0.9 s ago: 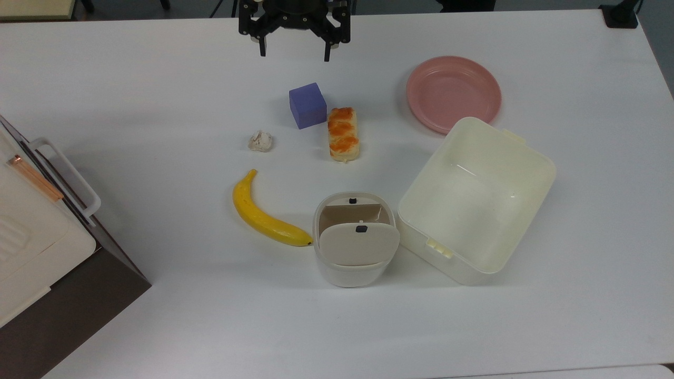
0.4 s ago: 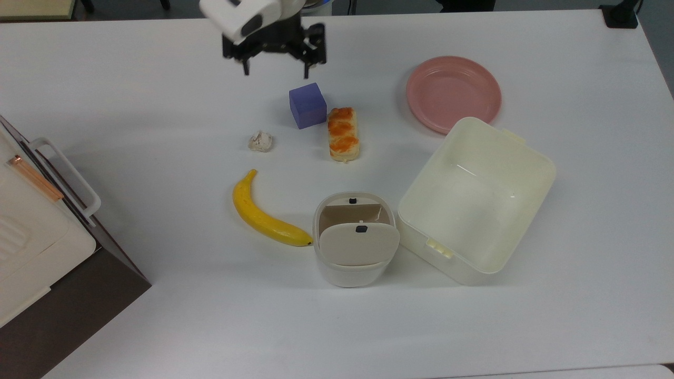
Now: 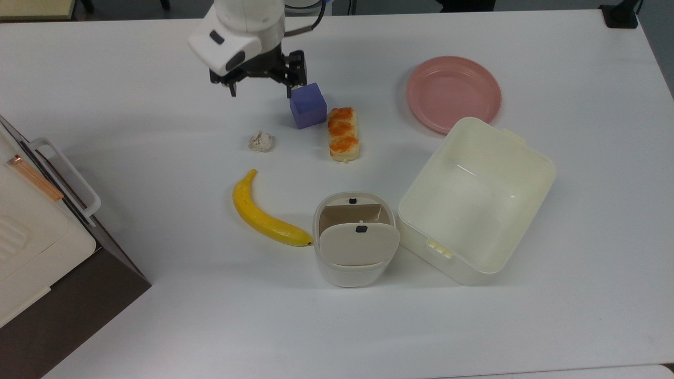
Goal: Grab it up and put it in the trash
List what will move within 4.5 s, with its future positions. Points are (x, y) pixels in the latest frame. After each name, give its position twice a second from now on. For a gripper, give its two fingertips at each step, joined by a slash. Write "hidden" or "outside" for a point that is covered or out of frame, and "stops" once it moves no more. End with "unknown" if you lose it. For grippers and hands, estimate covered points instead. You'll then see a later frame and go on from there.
crumpled white paper ball: (261, 141) (261, 141) (261, 141) (263, 151) (270, 160) (291, 169) hidden hidden hidden hidden
gripper: (237, 92)/(287, 93) (240, 114)/(285, 114) (247, 137)/(284, 137) (262, 142)/(268, 142) (262, 147)/(264, 147) (299, 166)/(302, 166) (337, 211)/(369, 212) (316, 159)/(373, 163) (278, 50)/(337, 53) unknown

